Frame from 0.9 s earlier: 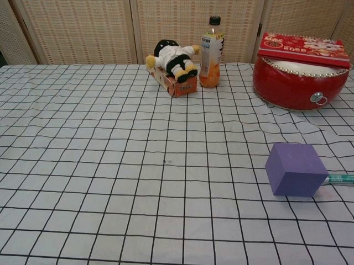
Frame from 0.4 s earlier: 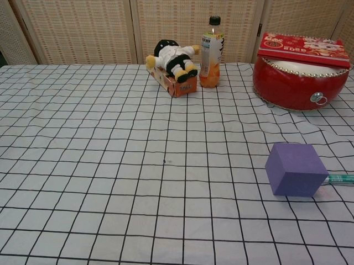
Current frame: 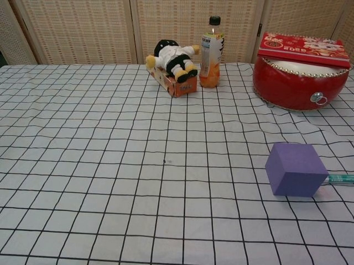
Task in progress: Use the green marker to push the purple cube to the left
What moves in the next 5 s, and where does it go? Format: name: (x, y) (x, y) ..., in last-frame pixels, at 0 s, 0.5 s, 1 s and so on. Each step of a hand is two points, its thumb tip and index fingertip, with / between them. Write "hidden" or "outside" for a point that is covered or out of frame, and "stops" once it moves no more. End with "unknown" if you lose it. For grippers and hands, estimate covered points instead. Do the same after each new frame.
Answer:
purple cube: (296, 169) (296, 169) (296, 169) (296, 169) (296, 169) (296, 169) (289, 170) (255, 172) (243, 175) (210, 172) (162, 167)
green marker: (344, 179) (344, 179) (345, 181) (349, 185) (350, 180) (350, 160) (333, 164) (296, 163) (287, 172) (256, 170) (205, 164)
five-fingered robot hand: outside (353, 182)/(345, 165) (353, 187)/(345, 174) (353, 191)/(350, 179) (353, 190)/(353, 179) outside (336, 171)/(333, 158) (296, 170)/(293, 158) (288, 179)/(284, 167) (257, 176)/(252, 164) (208, 171)/(204, 159)

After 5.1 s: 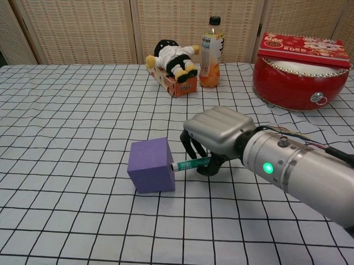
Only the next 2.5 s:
purple cube: (152, 166) (113, 158) (90, 154) (86, 152) stops
green marker: (194, 163) (153, 157) (128, 155) (132, 146) (258, 134) (287, 171)
five-fingered robot hand: (197, 169)/(194, 158) (157, 163)/(155, 152) (133, 161)/(132, 150) (138, 153)/(137, 141) (257, 141)/(255, 130) (288, 169)/(260, 135)

